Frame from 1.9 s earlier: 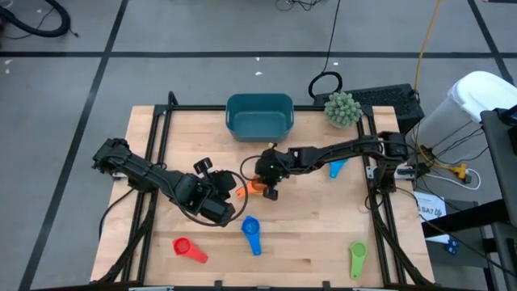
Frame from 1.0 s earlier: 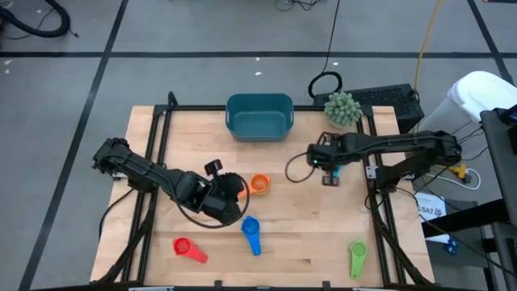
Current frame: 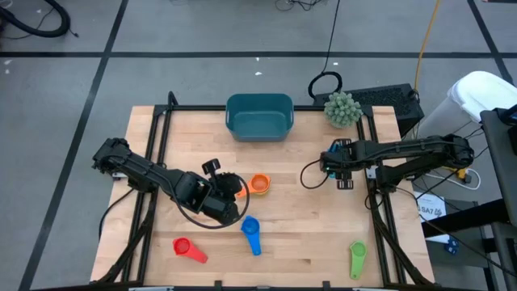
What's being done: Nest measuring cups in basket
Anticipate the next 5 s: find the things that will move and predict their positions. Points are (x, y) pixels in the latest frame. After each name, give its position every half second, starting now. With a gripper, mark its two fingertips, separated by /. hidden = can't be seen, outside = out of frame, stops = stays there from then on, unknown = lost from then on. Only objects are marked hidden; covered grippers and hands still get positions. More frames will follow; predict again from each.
light blue measuring cup: (338, 158) (337, 157) (336, 157) (333, 153) (333, 153) (331, 154) (331, 155) (325, 159) (311, 170) (297, 182) (286, 190)
robot's left gripper: (235, 181)/(237, 188) (231, 182)/(233, 189) (228, 184)/(230, 191) (227, 184)/(229, 190) stops
robot's right gripper: (338, 169)/(337, 159) (338, 170)/(338, 160) (338, 176)/(337, 166) (329, 170)/(329, 160) (337, 157)/(340, 148) (336, 165)/(339, 156) (336, 163)/(339, 157) (333, 168)/(333, 167) (310, 174)/(310, 174) (298, 190)/(298, 190) (293, 195)/(293, 195)

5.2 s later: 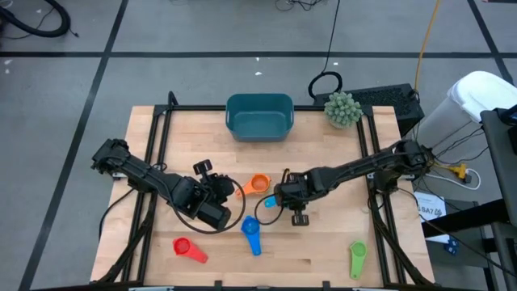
robot's left gripper: (225, 180)/(227, 187) (226, 178)/(228, 184) (227, 173)/(230, 179) (237, 162)/(241, 167) (250, 172)/(254, 177) (246, 168)/(258, 180) (251, 175)/(262, 185) (251, 176)/(260, 186) (251, 178)/(255, 183) (252, 181)/(253, 182) (252, 183)/(252, 184)
robot's right gripper: (288, 203)/(288, 203) (286, 207)/(286, 206) (282, 209)/(281, 200) (293, 191)/(293, 180) (304, 186)/(304, 175) (308, 188)/(308, 178) (312, 187)/(312, 177) (315, 187)/(316, 177) stops

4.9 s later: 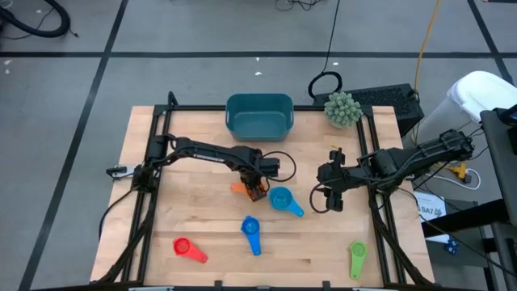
orange measuring cup: (250, 188) (247, 186) (250, 188) (255, 186) (263, 192) (263, 191) (263, 191) (262, 191) stops
light blue measuring cup: (284, 200) (284, 200) (284, 200) (284, 200) (284, 200) (284, 200) (284, 200) (279, 205) (279, 205) (279, 205) (273, 206)
robot's left gripper: (252, 183)/(252, 184) (249, 181)/(250, 182) (253, 182)/(253, 183) (264, 179)/(264, 180) (265, 183)/(265, 184) (265, 183)/(265, 184) (264, 183)/(265, 184) (264, 182)/(264, 183) (263, 180)/(263, 181) stops
robot's right gripper: (315, 189)/(317, 178) (315, 188)/(316, 178) (315, 188)/(316, 178) (316, 187)/(317, 176) (319, 191)/(321, 181) (311, 209)/(311, 199) (305, 209)/(305, 209) (286, 222)/(286, 222) (303, 213)/(303, 213) (290, 224)/(290, 224) (279, 219)/(279, 219)

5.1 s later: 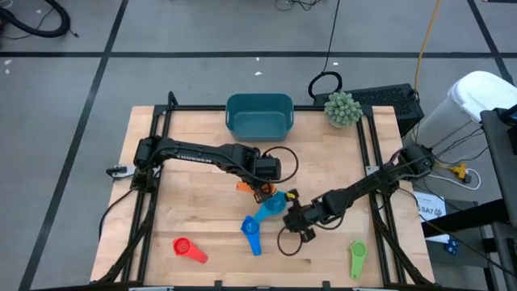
orange measuring cup: (258, 188) (268, 196) (267, 200) (267, 203) (264, 206) stops
robot's left gripper: (260, 180)/(261, 181) (269, 186)/(270, 187) (265, 193)/(266, 193) (261, 194)/(264, 196) (261, 192)/(267, 196) (255, 192)/(262, 198) (245, 207)/(252, 214) (257, 187)/(263, 194) (264, 200)/(264, 201) stops
robot's right gripper: (284, 218)/(284, 218) (306, 193)/(306, 193) (311, 181)/(311, 181) (309, 181)/(309, 181) (310, 181)/(310, 181) (315, 179)/(315, 179) (317, 176)/(317, 176) (316, 177)/(316, 176) (315, 177)/(315, 177) (313, 178)/(313, 178) (311, 178)/(311, 178)

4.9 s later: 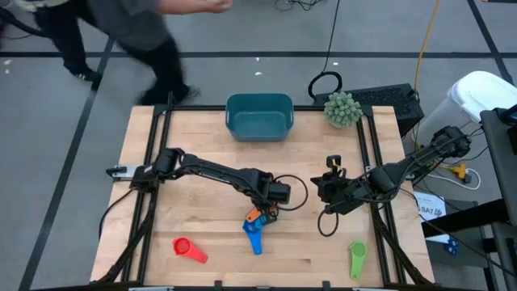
orange measuring cup: (262, 209) (259, 202) (256, 193) (254, 189) stops
light blue measuring cup: (263, 211) (260, 205) (257, 196) (256, 192) stops
robot's left gripper: (265, 204)/(265, 204) (266, 196)/(266, 196) (262, 188)/(262, 188) (260, 183)/(260, 185) (253, 201)/(256, 207) (240, 210)/(245, 215) (248, 221)/(253, 224) (243, 219)/(249, 223) (240, 223)/(247, 227) (244, 226)/(247, 229) (239, 225)/(239, 225)

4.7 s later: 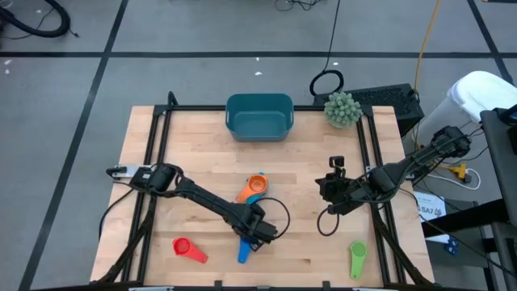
dark blue measuring cup: (246, 241) (248, 224) (250, 207) (251, 191) stops
robot's left gripper: (243, 229)/(243, 229) (240, 209)/(240, 209) (251, 173)/(251, 173) (251, 179)/(251, 179) (250, 176)/(251, 177) (251, 178)/(252, 179) (248, 171)/(253, 184) (244, 174)/(255, 191) (234, 173)/(246, 188) (222, 180)/(229, 191) (230, 184)/(234, 189)
robot's right gripper: (316, 180)/(316, 180) (315, 180)/(315, 180) (316, 181)/(316, 181) (316, 181)/(316, 181) (316, 181)/(316, 181) (316, 181)/(316, 181) (316, 181)/(316, 181) (316, 181)/(316, 181) (318, 187)/(318, 187) (315, 192)/(315, 192) (311, 195)/(311, 195)

